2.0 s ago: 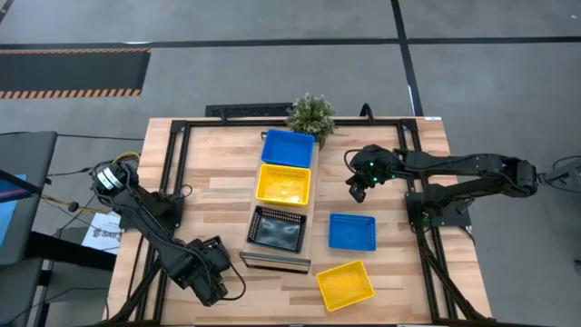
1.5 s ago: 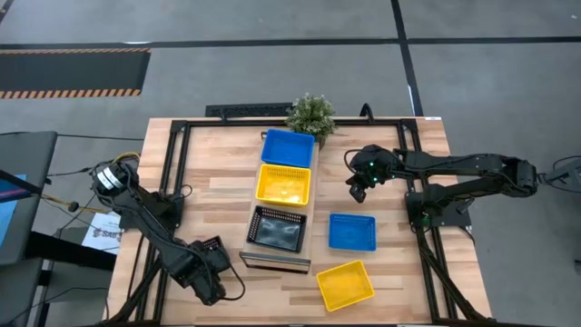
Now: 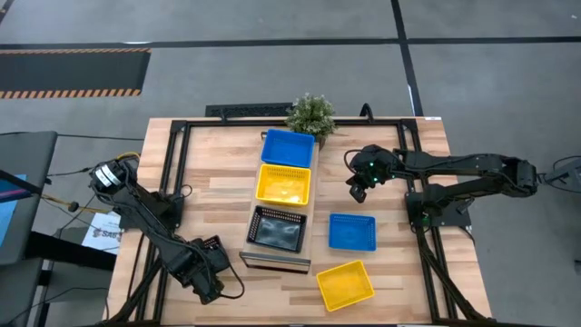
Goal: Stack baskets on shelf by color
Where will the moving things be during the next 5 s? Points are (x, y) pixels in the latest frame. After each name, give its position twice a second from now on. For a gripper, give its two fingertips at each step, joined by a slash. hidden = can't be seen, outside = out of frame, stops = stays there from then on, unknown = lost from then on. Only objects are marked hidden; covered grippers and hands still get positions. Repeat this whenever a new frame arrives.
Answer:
black plastic basket: (208, 258) (205, 258) (206, 256) (207, 254) (220, 236) (241, 207) (262, 178) (274, 191) (281, 206) (282, 219) (280, 227)
black plastic basket: (212, 261) (210, 262) (218, 263) (226, 265) stops
robot's left gripper: (209, 276)/(209, 276) (209, 270)/(209, 270) (207, 249)/(207, 249) (210, 244)/(210, 244) (204, 237)/(204, 237) (213, 193)/(213, 193) (239, 172)/(239, 172) (258, 198)/(258, 198) (265, 211)/(265, 212) (266, 223)/(266, 223) (266, 230)/(266, 230)

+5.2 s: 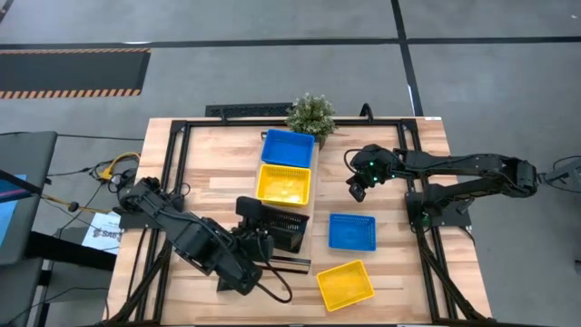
robot's left gripper: (267, 230)/(267, 230) (267, 231)/(266, 236) (266, 238)/(263, 247) (269, 232)/(265, 240) (272, 236)/(267, 244) (271, 237)/(267, 245) (270, 238)/(268, 242) (271, 236)/(265, 244) (268, 242)/(267, 242) (271, 240)/(271, 240) (272, 233)/(272, 233)

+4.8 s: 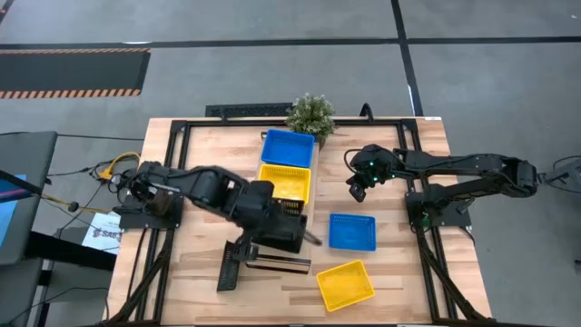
robot's left gripper: (269, 230)/(269, 230) (271, 236)/(271, 236) (273, 239)/(273, 239) (272, 237)/(272, 238) (274, 232)/(272, 237) (278, 230)/(277, 234) (276, 241)/(276, 242) (255, 248)/(259, 253) (214, 267)/(229, 272) (217, 264)/(229, 267) (222, 267)/(233, 270)

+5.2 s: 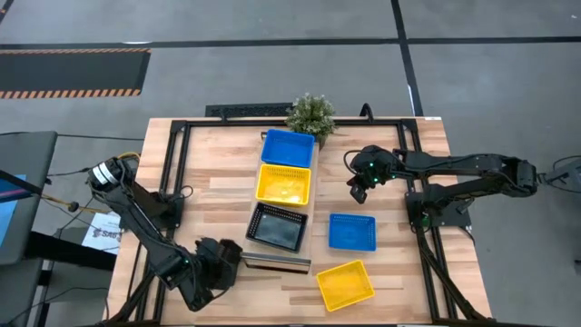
black plastic basket: (229, 266) (225, 266) (209, 235) (219, 176) (263, 170) (291, 195) (282, 216) (281, 220) (280, 224) stops
robot's left gripper: (225, 268)/(231, 270) (225, 271)/(225, 271) (211, 241)/(211, 241) (215, 186)/(215, 186) (259, 182)/(259, 182) (278, 210)/(278, 210) (269, 227)/(269, 228) (267, 235)/(267, 235) (267, 237)/(267, 237) (268, 239)/(268, 239) (271, 233)/(269, 241)

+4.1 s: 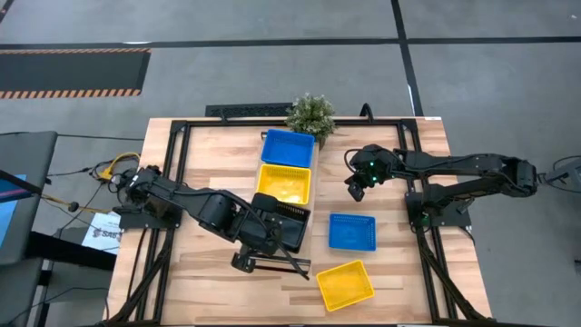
blue plastic basket: (352, 233) (352, 233) (352, 233) (352, 233) (352, 233) (352, 233) (345, 232) (236, 232) (206, 234) (200, 234) (200, 234)
yellow plastic basket: (345, 285) (345, 285) (345, 285) (345, 285) (345, 285) (345, 285) (345, 285) (345, 285) (345, 285) (347, 277) (350, 266)
robot's left gripper: (268, 237)/(268, 237) (268, 237)/(267, 240) (270, 234)/(269, 242) (270, 247)/(269, 252) (272, 252)/(272, 257) (281, 230)/(281, 236) (256, 190)/(257, 196) (252, 187)/(254, 193) (251, 192)/(252, 198) (251, 187)/(253, 193) (249, 186)/(251, 192)
robot's right gripper: (345, 182)/(345, 182) (345, 182)/(345, 182) (345, 182)/(345, 182) (346, 188)/(346, 188) (348, 199)/(348, 199) (361, 209)/(361, 209) (392, 222)/(392, 222) (339, 218)/(339, 218) (376, 279)/(376, 279) (382, 303)/(382, 303) (360, 268)/(360, 268)

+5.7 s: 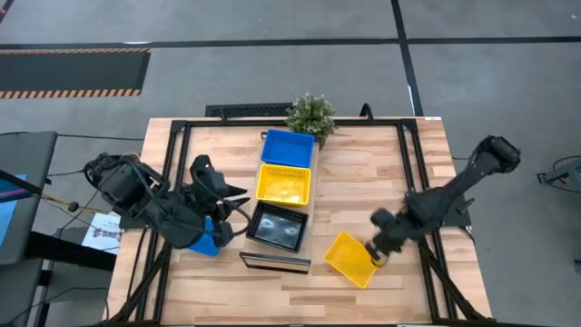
yellow plastic basket: (352, 260) (339, 253) (249, 221) (248, 221) (248, 221) (247, 221) (247, 221) (246, 218) (241, 207) (230, 187) (218, 163)
robot's left gripper: (247, 191)/(249, 197) (246, 190)/(249, 195) (244, 190)/(247, 195) (227, 178)/(231, 180) (212, 190)/(222, 194) (227, 189)/(234, 195) (233, 195)/(239, 201) (233, 204)/(237, 209) (226, 199)/(226, 199) (211, 185)/(211, 185) (201, 165)/(201, 165)
robot's right gripper: (382, 245)/(382, 245) (369, 250)/(369, 250) (345, 205)/(345, 205) (349, 220)/(349, 220) (350, 219)/(350, 219) (348, 210)/(348, 210) (348, 208)/(349, 207) (351, 208)/(351, 207) (348, 204)/(348, 203) (329, 185)/(329, 184) (323, 182)/(324, 181)

